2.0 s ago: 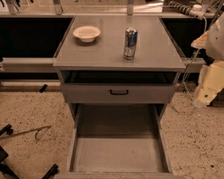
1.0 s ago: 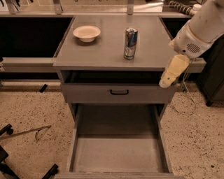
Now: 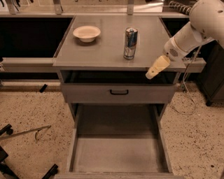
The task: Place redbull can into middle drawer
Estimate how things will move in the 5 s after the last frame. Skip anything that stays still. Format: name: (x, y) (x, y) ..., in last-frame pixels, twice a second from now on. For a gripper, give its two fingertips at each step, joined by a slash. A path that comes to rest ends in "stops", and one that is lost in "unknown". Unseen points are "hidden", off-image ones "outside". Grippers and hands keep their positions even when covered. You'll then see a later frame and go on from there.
robot gripper with cream fingers: (148, 77)/(150, 70) (142, 65)/(144, 60) (139, 50)/(139, 47) (143, 53)/(143, 49) (147, 57)/(148, 53) (147, 60)/(148, 56) (138, 58)/(138, 53) (131, 56)/(133, 50) (127, 55)/(129, 47) (124, 51)/(127, 42) (124, 49)/(127, 42)

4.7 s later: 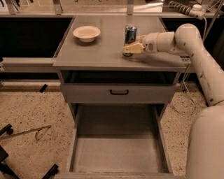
blue and silver Red Bull can: (129, 41) (131, 39) (138, 32) (150, 25) (164, 31) (171, 58) (172, 68) (169, 74) (168, 88) (161, 118) (155, 131)
robot gripper with cream fingers: (123, 50)/(126, 42) (125, 48)/(127, 42) (131, 42)/(134, 36) (142, 37)/(145, 30) (155, 45)/(158, 37) (165, 73)/(165, 64) (166, 83)/(165, 74) (163, 88)/(163, 80) (161, 102)/(162, 94) (156, 132)/(157, 124) (151, 144)/(151, 136)

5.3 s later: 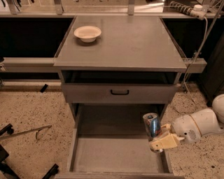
blue and silver Red Bull can: (153, 132) (142, 136) (123, 138) (124, 134) (128, 131) (141, 126) (150, 120) (145, 120) (140, 123) (136, 127) (132, 130)
robot gripper with cream fingers: (150, 145)/(150, 137) (139, 148)/(139, 141) (119, 150)/(119, 143) (120, 145)/(121, 138) (123, 141)/(124, 135) (135, 135)/(137, 129) (142, 128)/(146, 123) (139, 126)/(142, 122) (133, 129)/(136, 126) (130, 132)/(132, 129) (126, 135)/(129, 132)

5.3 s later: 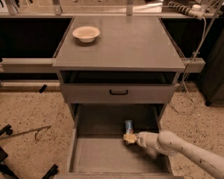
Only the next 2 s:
blue and silver Red Bull can: (129, 132) (129, 132) (129, 132) (127, 132) (121, 131)
robot gripper with cream fingers: (124, 137)/(126, 134) (124, 137)/(126, 134) (124, 137)/(126, 134) (123, 138)/(126, 134) (119, 138)/(124, 132)

